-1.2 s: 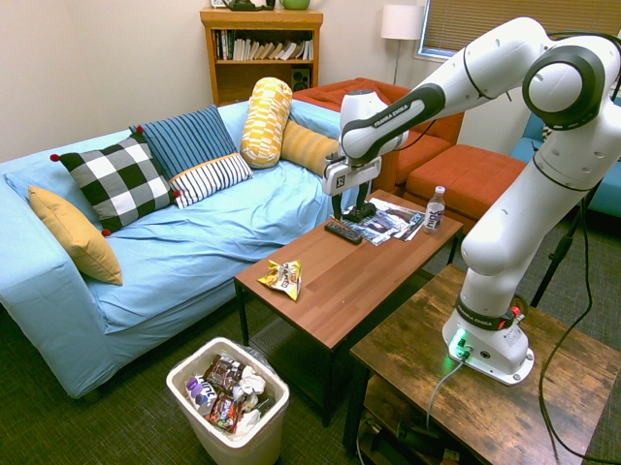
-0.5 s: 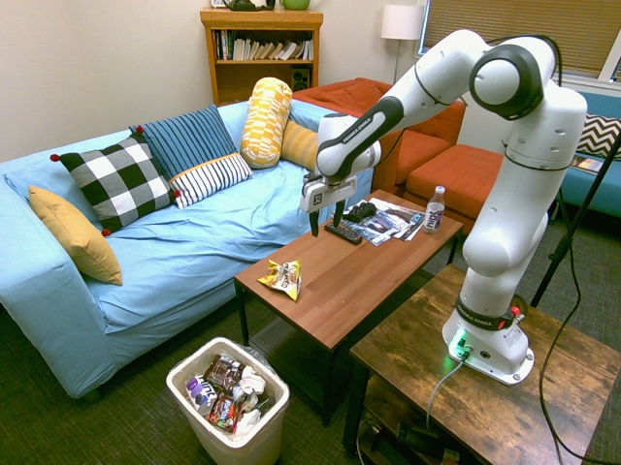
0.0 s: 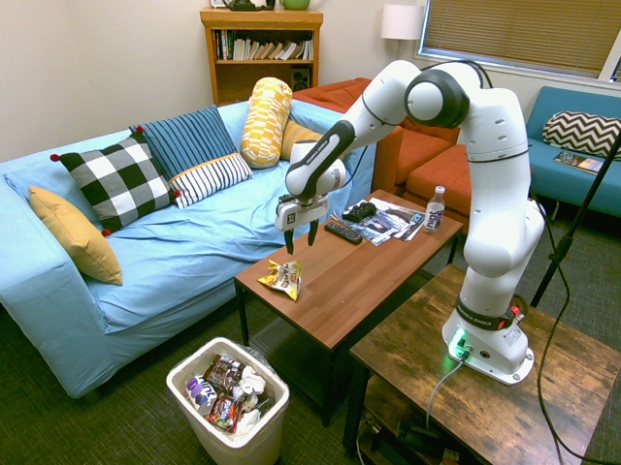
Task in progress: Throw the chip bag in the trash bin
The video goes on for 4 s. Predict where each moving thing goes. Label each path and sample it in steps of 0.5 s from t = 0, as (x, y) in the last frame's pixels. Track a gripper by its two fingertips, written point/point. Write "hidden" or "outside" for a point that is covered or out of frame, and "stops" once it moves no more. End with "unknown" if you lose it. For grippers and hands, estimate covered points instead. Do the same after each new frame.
yellow chip bag: (282, 278) (282, 278) (282, 278) (282, 278) (280, 278) (269, 276) (250, 293) (238, 330) (236, 349)
robot gripper: (290, 254)/(310, 245) (278, 270)/(297, 259) (276, 279)/(295, 267) (278, 281)/(294, 270) (279, 279)/(289, 272) (270, 276)/(276, 272) (251, 291)/(256, 287) (237, 328)/(241, 323) (234, 345)/(238, 340)

